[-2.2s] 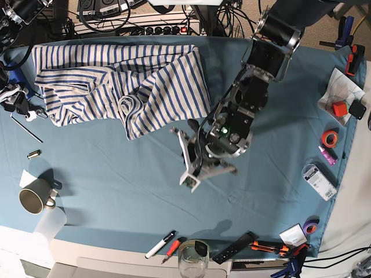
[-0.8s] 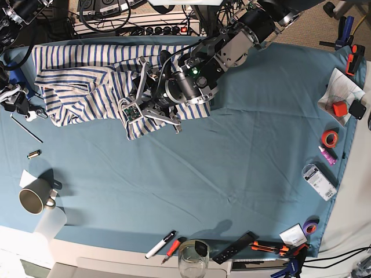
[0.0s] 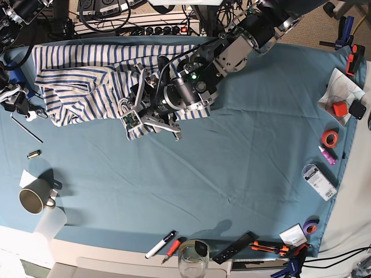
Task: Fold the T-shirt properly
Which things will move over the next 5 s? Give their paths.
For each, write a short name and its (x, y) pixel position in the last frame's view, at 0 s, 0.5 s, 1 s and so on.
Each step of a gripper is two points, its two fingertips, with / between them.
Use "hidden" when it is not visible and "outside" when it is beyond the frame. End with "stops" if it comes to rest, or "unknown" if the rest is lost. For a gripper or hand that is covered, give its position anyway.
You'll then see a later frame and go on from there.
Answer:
robot's left gripper: (137, 121)/(128, 107) (132, 100)/(131, 99) (113, 84)/(112, 83) (99, 53)/(99, 52) (101, 66)/(99, 52) (108, 114)/(107, 111) (146, 174)/(146, 173) (195, 181)/(195, 181) (201, 164)/(201, 164) (211, 147)/(210, 146) (213, 134)/(212, 134)
robot's right gripper: (29, 107)/(18, 105) (29, 107)/(18, 106) (28, 108)/(17, 107) (28, 108)/(17, 107) (28, 108)/(17, 107) (28, 108)/(17, 107) (28, 108)/(17, 107) (28, 109)/(17, 107) (28, 109)/(17, 107) (41, 98)/(29, 97) (54, 87)/(43, 85)

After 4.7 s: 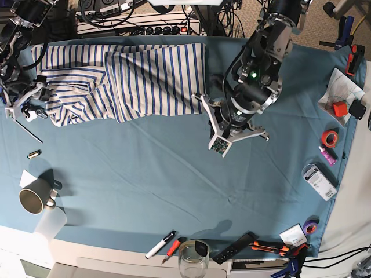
blue and white striped T-shirt: (119, 82) (119, 82) (124, 82) (132, 83) (144, 82) (153, 81) (159, 80) stops
robot's left gripper: (213, 141)/(213, 141) (213, 132)/(212, 132) (213, 131)/(213, 130) (220, 120)/(219, 120) (235, 114)/(235, 114) (270, 116)/(269, 115) (286, 117)/(286, 117) (288, 117)/(287, 117) (287, 117)/(287, 117) (215, 113)/(214, 113) (185, 117)/(172, 103)
robot's right gripper: (50, 93)/(38, 92) (53, 86)/(47, 85) (60, 98)/(59, 98) (68, 117)/(67, 117) (116, 100)/(114, 102) (148, 83)/(147, 86) (181, 58)/(180, 61) (183, 61)/(180, 69) (190, 91)/(186, 102) (78, 138)/(68, 142) (51, 118)/(42, 119)

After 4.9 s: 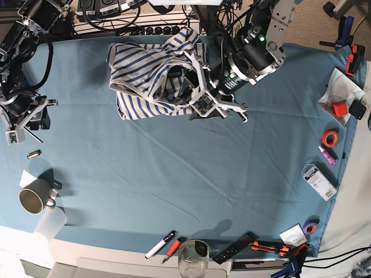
robot's left gripper: (189, 119)/(175, 105) (161, 89)/(150, 75) (158, 88)/(148, 75) (157, 82)/(156, 81) (179, 60)/(178, 58) (188, 49)/(187, 47) (190, 56)/(181, 43) (172, 59)/(163, 46) stops

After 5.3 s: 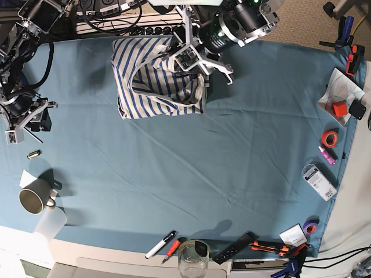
blue and white striped T-shirt: (161, 75) (161, 75) (161, 75) (161, 75) (161, 74) (161, 74) (161, 74) (162, 78) (164, 83) (163, 78) (163, 78)
robot's left gripper: (172, 72)/(162, 58) (174, 67)/(164, 54) (171, 62)/(170, 61) (184, 59)/(183, 58) (195, 56)/(195, 55) (191, 93)/(185, 86) (186, 107)/(178, 96) (192, 118)/(184, 108) (185, 127)/(177, 118) (207, 147)/(198, 140) (234, 142)/(223, 137)

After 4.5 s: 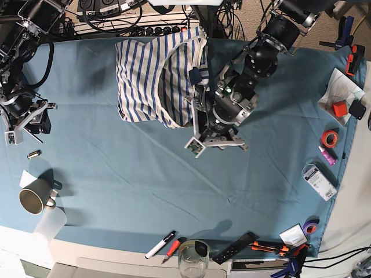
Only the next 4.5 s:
robot's left gripper: (207, 147)/(198, 140) (234, 142)/(223, 137) (267, 121)/(264, 121) (278, 101)/(277, 101) (281, 79)/(280, 79) (279, 48)/(278, 47) (281, 23)/(280, 23) (279, 1)/(278, 1) outside outside
robot's right gripper: (51, 125)/(41, 126) (51, 125)/(41, 126) (59, 120)/(50, 121) (63, 105)/(63, 105) (74, 88)/(74, 88) (86, 59)/(86, 60) (107, 16)/(106, 16) outside outside outside

